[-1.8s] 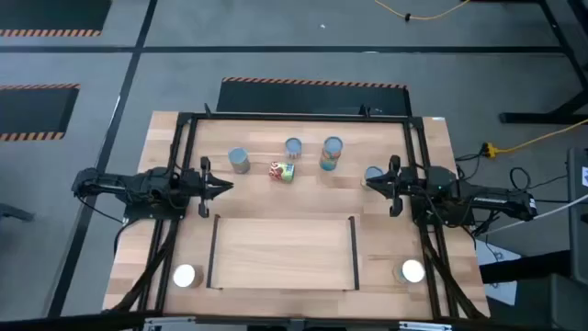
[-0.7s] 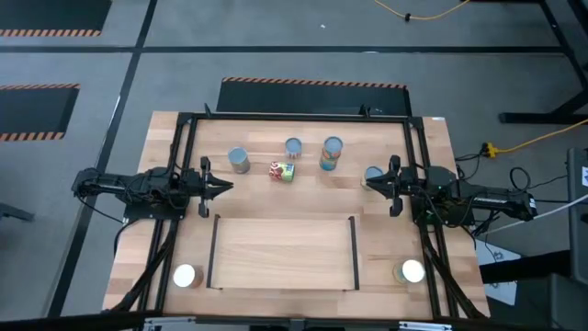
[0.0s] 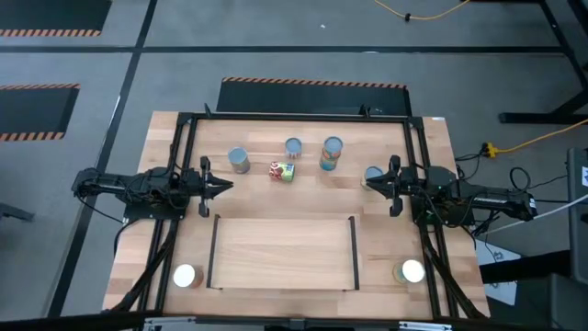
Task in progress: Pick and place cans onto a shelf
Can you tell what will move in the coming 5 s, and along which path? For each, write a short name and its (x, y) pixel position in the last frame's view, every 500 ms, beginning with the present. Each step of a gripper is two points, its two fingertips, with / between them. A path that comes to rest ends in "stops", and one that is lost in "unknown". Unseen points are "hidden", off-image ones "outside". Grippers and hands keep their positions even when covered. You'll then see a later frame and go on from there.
robot's left gripper: (233, 184)/(233, 186) (233, 184)/(233, 185) (233, 182)/(233, 184) (233, 180)/(233, 182) (232, 173)/(233, 183) (229, 168)/(230, 179) (227, 158)/(229, 170) (233, 138)/(239, 149) (237, 125)/(245, 134) (235, 129)/(243, 135) (229, 140)/(238, 145)

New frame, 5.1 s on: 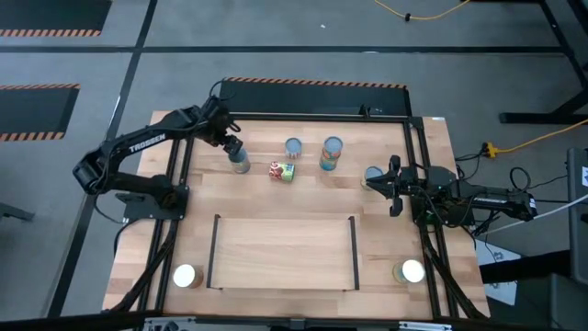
tall blue and yellow can: (239, 160) (240, 160) (242, 161) (240, 160) (240, 160) (240, 159) (244, 160) (246, 170) (244, 187) (243, 193) (243, 206)
robot's left gripper: (229, 141)/(237, 146) (226, 148)/(234, 153) (229, 151)/(235, 155) (231, 153)/(232, 154) (232, 152)/(232, 152) (232, 149)/(232, 149) (235, 150)/(235, 150) (234, 159)/(234, 159) (231, 177)/(231, 177) (230, 181)/(230, 181) (235, 191)/(235, 191)

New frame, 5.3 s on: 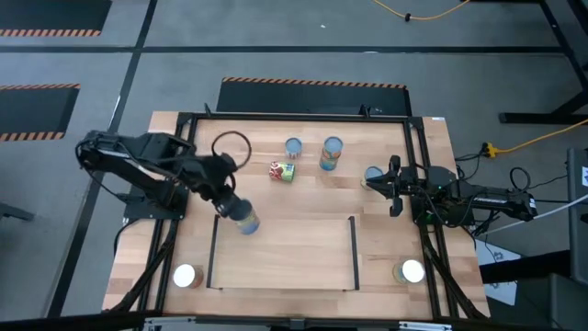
tall blue and yellow can: (243, 216) (242, 222) (241, 227) stops
robot's left gripper: (235, 202)/(235, 202) (236, 215)/(236, 215) (235, 216)/(235, 216) (234, 214)/(237, 217) (233, 212)/(238, 219) (231, 210)/(236, 217) (204, 211)/(209, 218) (194, 232)/(197, 240) (182, 249)/(185, 258) (180, 252)/(183, 261) (181, 258)/(183, 267)

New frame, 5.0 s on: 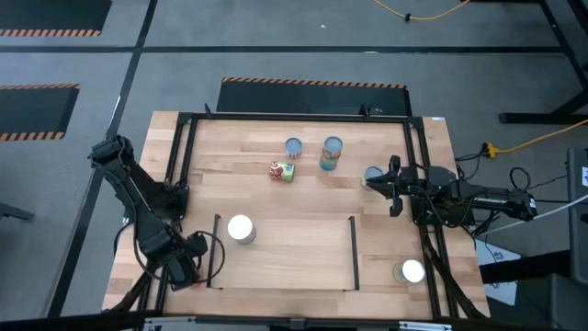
tall orange can: (187, 276) (187, 276) (187, 276) (187, 276) (186, 277) (186, 281) (188, 289) (200, 288) (222, 275) (235, 266) (231, 265)
robot's left gripper: (181, 258)/(183, 267) (182, 260)/(183, 268) (182, 260)/(184, 268) (183, 264)/(183, 264) (181, 266)/(181, 266) (180, 272)/(180, 272) (179, 276)/(179, 276) (185, 275)/(185, 275) (211, 257)/(211, 257) (220, 257)/(220, 257) (218, 256)/(218, 256)

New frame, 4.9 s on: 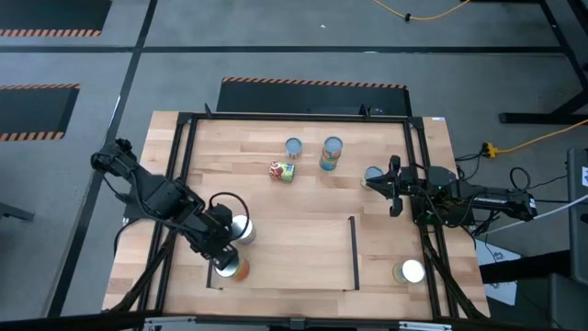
robot's left gripper: (218, 256)/(218, 256) (219, 253)/(219, 253) (220, 249)/(223, 252) (218, 249)/(221, 253) (219, 218)/(221, 223) (230, 171)/(231, 178) (260, 173)/(260, 179) (271, 168)/(270, 174) stops
robot's right gripper: (366, 184)/(366, 180) (366, 184)/(366, 180) (366, 184)/(366, 180) (366, 184)/(366, 180) (367, 183)/(367, 180) (367, 183)/(367, 180) (373, 175)/(373, 172) (383, 158)/(384, 149) (372, 137)/(378, 130) (351, 125)/(356, 120) (338, 133)/(345, 129)

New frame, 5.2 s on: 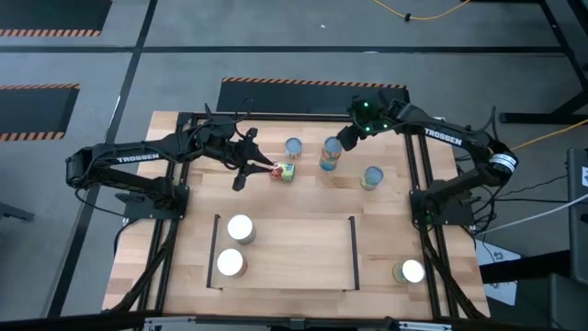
short orange and teal can: (332, 148) (332, 148) (332, 148) (332, 148) (334, 148) (336, 154) (337, 178) (339, 203) (340, 224) (339, 241) (338, 257)
robot's right gripper: (336, 137)/(342, 133) (335, 139)/(341, 135) (338, 142)/(343, 138) (338, 142)/(343, 138) (340, 140)/(341, 139) (340, 140)/(341, 140) (343, 137)/(343, 136) (342, 171)/(342, 170) (339, 221)/(339, 220) (337, 244)/(337, 243) (335, 248)/(334, 246)

